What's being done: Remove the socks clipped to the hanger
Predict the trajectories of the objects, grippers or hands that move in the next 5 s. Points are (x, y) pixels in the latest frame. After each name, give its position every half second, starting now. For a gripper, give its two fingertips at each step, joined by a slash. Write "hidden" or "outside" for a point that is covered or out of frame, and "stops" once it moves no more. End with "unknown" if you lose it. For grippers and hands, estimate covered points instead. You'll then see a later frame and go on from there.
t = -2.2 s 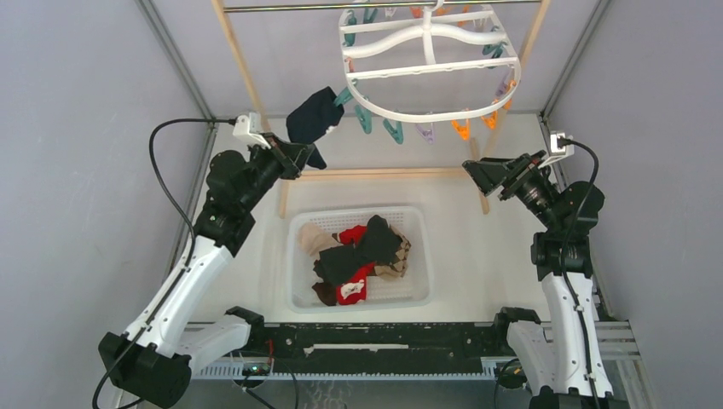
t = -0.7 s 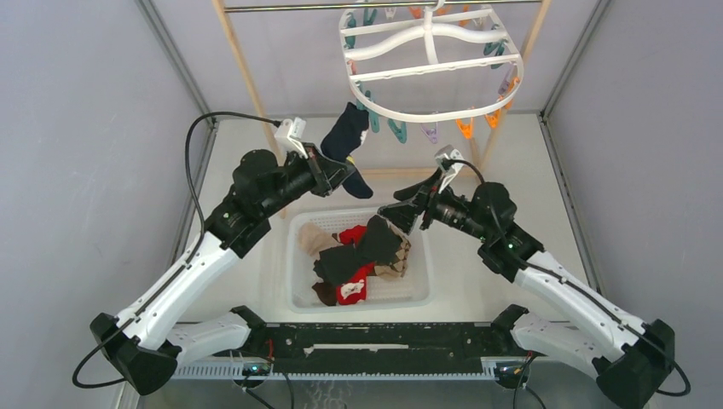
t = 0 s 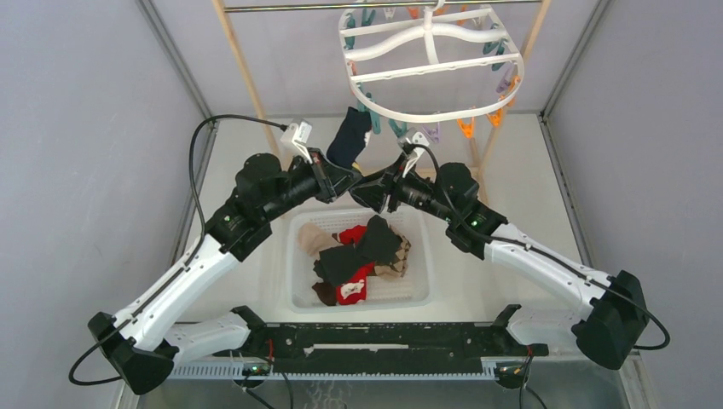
navy patterned sock: (351, 148) (356, 151) (377, 147) (400, 145) (419, 146) (414, 151) (419, 149) (447, 121) (446, 114) (419, 131) (387, 152)
robot's left gripper: (360, 175)/(360, 175) (351, 174)/(367, 177) (331, 153)/(356, 158) (319, 117)/(346, 118) (325, 117)/(352, 119) (344, 132)/(366, 139) (345, 130)/(366, 139) (344, 131)/(365, 140) (336, 129)/(360, 138) (335, 103)/(360, 110) (322, 150)/(346, 158)
robot's right gripper: (352, 189)/(360, 180) (357, 184)/(357, 184) (386, 165)/(386, 165) (424, 146)/(424, 146) (446, 141)/(446, 141) (431, 156)/(431, 156) (427, 158)/(427, 158) (466, 122)/(466, 122) (464, 100)/(464, 100) (428, 141)/(428, 141) (387, 173)/(387, 173)

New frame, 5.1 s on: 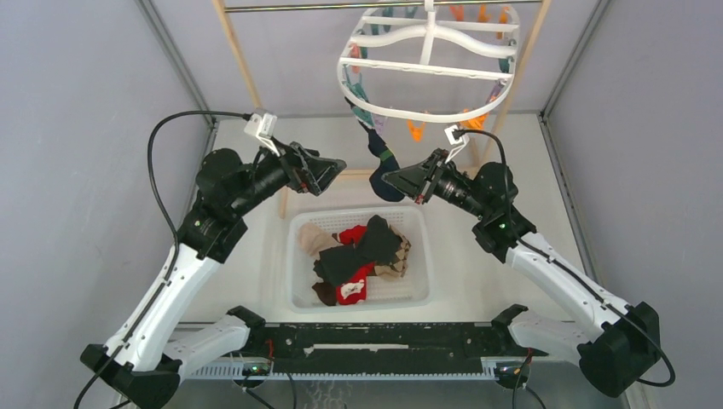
navy patterned sock: (380, 157) (366, 161) (359, 172) (364, 168) (362, 167) (354, 169) (347, 168) (336, 163) (326, 155) (323, 154) (334, 158)
robot's left gripper: (320, 153)/(344, 162) (330, 157)/(352, 162) (334, 152)/(354, 158) (339, 161)/(359, 169) (345, 172)/(365, 182) (359, 180)/(364, 183) (349, 181)/(351, 182) (335, 176)/(338, 177) (318, 164)/(321, 165) (317, 166)/(320, 167) (323, 170)/(326, 171)
robot's right gripper: (384, 175)/(384, 175) (369, 186)/(369, 186) (353, 204)/(353, 204) (349, 204)/(349, 204) (348, 204)/(348, 204) (348, 206)/(348, 206) (358, 205)/(367, 196) (379, 143)/(388, 138) (360, 115)/(370, 112) (369, 109)/(380, 107) (397, 100)/(408, 100)

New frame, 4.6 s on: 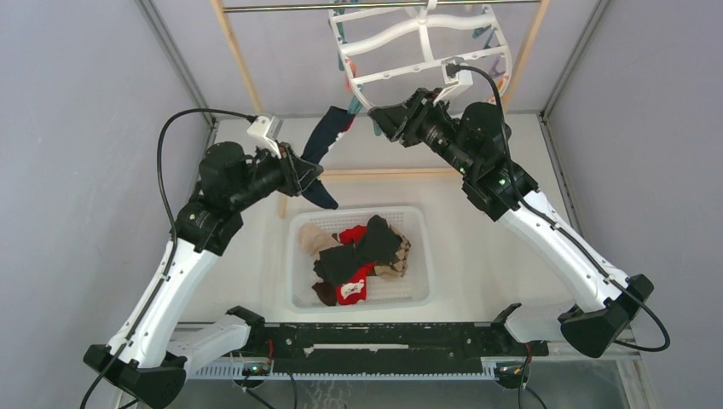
navy patterned sock: (322, 154) (339, 159) (356, 165) (378, 165) (405, 157) (417, 154) (407, 163) (396, 172) (390, 171) stops
robot's left gripper: (318, 167)/(321, 167) (327, 171)/(329, 172) (354, 181)/(356, 182) (377, 179)/(379, 181) (412, 160)/(414, 162) (431, 152)/(433, 153) (418, 171)/(420, 172) (400, 181)/(401, 182) (388, 181)/(390, 182) stops
robot's right gripper: (373, 109)/(384, 108) (408, 97)/(419, 97) (443, 89)/(454, 91) (471, 81)/(482, 84) (502, 68)/(514, 72) (492, 88)/(503, 88) (423, 137)/(432, 132) (410, 134)/(422, 131) stops

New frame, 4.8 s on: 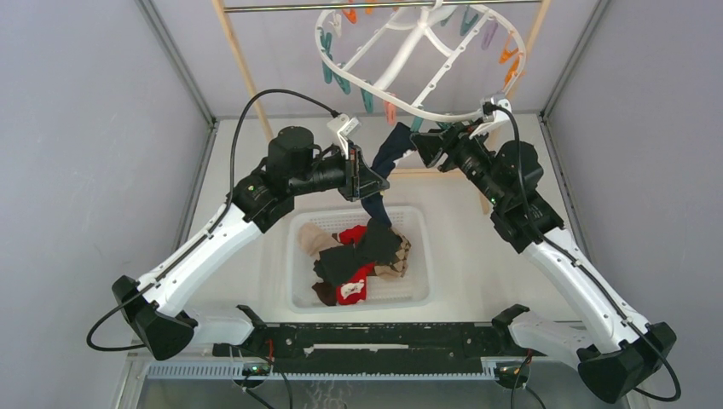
navy patterned sock: (385, 171) (385, 171) (384, 171) (384, 171) (385, 171) (385, 172) (378, 176) (350, 199) (347, 203) (340, 218) (330, 239)
robot's left gripper: (386, 182)/(388, 183) (388, 184)/(390, 185) (388, 184)/(390, 185) (388, 184)/(389, 185) (388, 185)/(390, 186) (388, 188)/(389, 189) (382, 188)/(383, 189) (359, 195)/(360, 196) (356, 198)/(358, 199) (350, 213)/(352, 215) (337, 229)/(341, 230)
robot's right gripper: (412, 135)/(428, 131) (408, 126)/(424, 121) (404, 122)/(419, 118) (405, 117)/(420, 114) (407, 113)/(419, 110) (410, 109)/(416, 108) (411, 108)/(414, 107) (412, 108)/(415, 107) (400, 118)/(421, 114) (393, 150)/(416, 144) (394, 186)/(416, 180)

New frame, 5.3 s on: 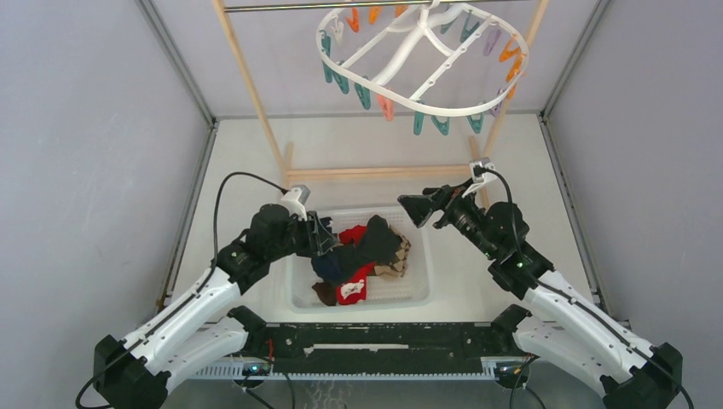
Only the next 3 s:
robot's left gripper: (327, 239)/(335, 239) (313, 245)/(338, 245) (294, 231)/(323, 230) (264, 185)/(297, 187) (220, 187)/(259, 183) (232, 195)/(269, 192) (235, 196)/(271, 193)
robot's right gripper: (400, 197)/(422, 191) (407, 216)/(429, 209) (422, 215)/(448, 206) (455, 178)/(489, 172) (491, 166)/(528, 167) (484, 171)/(517, 176) (484, 172)/(516, 177)

